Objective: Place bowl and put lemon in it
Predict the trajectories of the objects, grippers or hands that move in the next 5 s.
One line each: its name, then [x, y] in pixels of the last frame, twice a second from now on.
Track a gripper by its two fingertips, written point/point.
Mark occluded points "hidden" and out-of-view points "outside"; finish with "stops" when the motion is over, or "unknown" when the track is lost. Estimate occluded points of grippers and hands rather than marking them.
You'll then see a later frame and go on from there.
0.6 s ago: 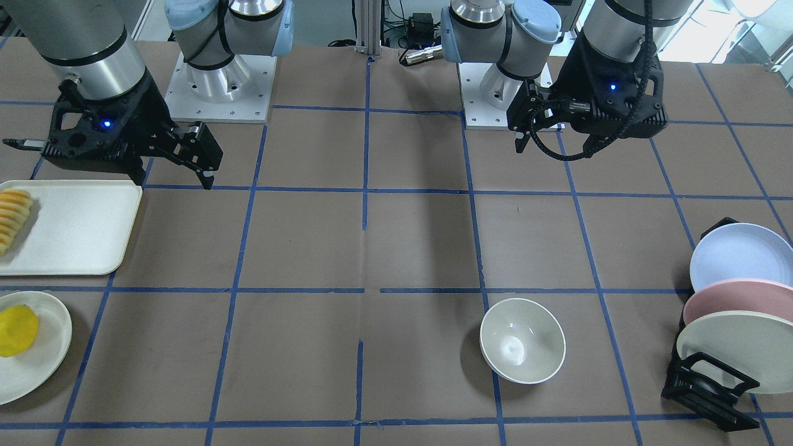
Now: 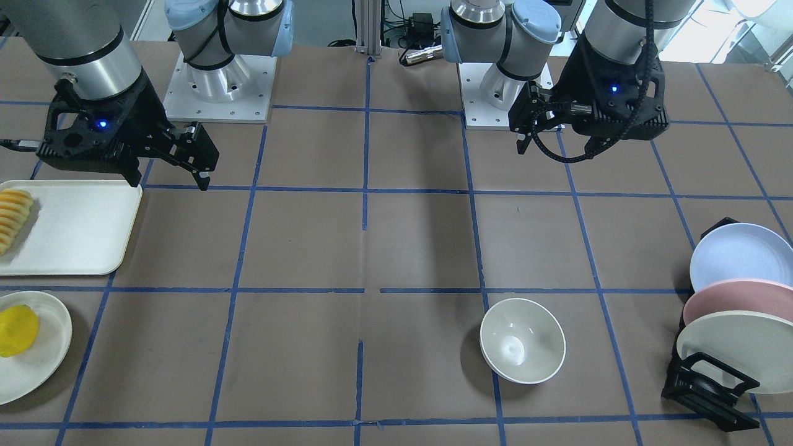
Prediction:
white bowl: [523, 341] [523, 341] [523, 341] [523, 341] [523, 341] [520, 344] [508, 342] [447, 318] [386, 295] [379, 290] [374, 286]
yellow lemon: [15, 331] [15, 331] [15, 331] [15, 331] [15, 331] [15, 331] [14, 330] [10, 326] [6, 322] [33, 307] [62, 290]
robot's left gripper: [583, 156]/[521, 152] [591, 224]/[532, 219] [606, 297]/[551, 293] [592, 336]/[543, 333] [577, 347]/[534, 345] [555, 349]/[550, 349] [550, 349]/[550, 349] [498, 327]/[498, 327] [423, 303]/[423, 303] [406, 289]/[406, 289] [413, 287]/[400, 286]
robot's right gripper: [205, 186]/[142, 183] [166, 194]/[103, 190] [121, 215]/[60, 209] [63, 249]/[4, 241] [22, 283]/outside [14, 307]/outside [23, 326]/outside [29, 329]/outside [22, 323]/outside [16, 300]/outside [61, 285]/[23, 280]

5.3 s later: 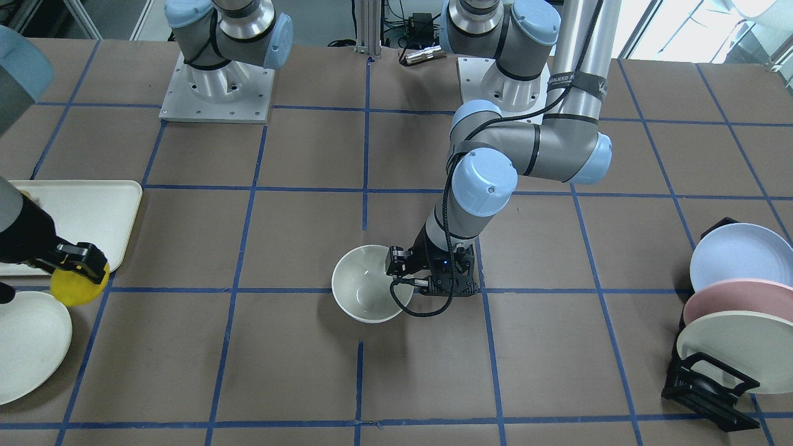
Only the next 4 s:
yellow lemon: [78, 281] [172, 270] [249, 265] [293, 274] [336, 283] [368, 289] stops
robot's left gripper: [430, 282]/[398, 281] [517, 253]/[464, 249] [586, 199]/[524, 193] [577, 188]/[516, 181] stops
robot's right gripper: [100, 278]/[63, 271] [186, 265]/[149, 258] [280, 258]/[246, 251] [358, 267]/[325, 264] [381, 277]/[349, 275] [383, 283]/[352, 280] [388, 277]/[341, 274] [347, 259]/[294, 260] [241, 236]/[182, 228]

